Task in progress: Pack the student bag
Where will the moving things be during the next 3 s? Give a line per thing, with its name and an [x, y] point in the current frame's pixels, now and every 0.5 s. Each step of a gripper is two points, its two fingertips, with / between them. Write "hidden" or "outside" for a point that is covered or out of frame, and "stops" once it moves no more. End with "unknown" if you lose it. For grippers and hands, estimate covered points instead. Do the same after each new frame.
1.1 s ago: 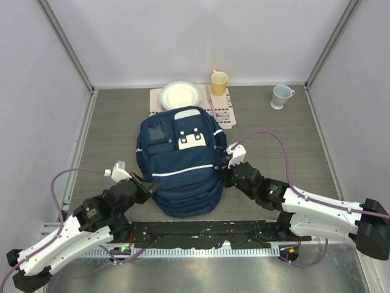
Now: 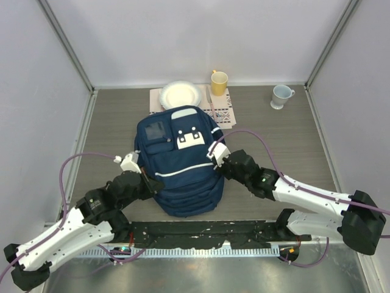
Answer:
navy blue backpack: [180, 161] [179, 160] [184, 170] [189, 167] [196, 162] stops
robot's left gripper: [163, 185]/[163, 185] [168, 189]/[168, 189] [154, 191]/[154, 191] [153, 191]/[153, 191] [173, 188]/[173, 188] [157, 179]/[175, 174] [127, 153]/[148, 144]
robot's right gripper: [219, 162]/[220, 161] [219, 158]/[219, 157] [216, 180]/[216, 180] [221, 171]/[229, 162] [231, 157]/[247, 154] [244, 151]/[261, 152] [257, 145]/[275, 152]

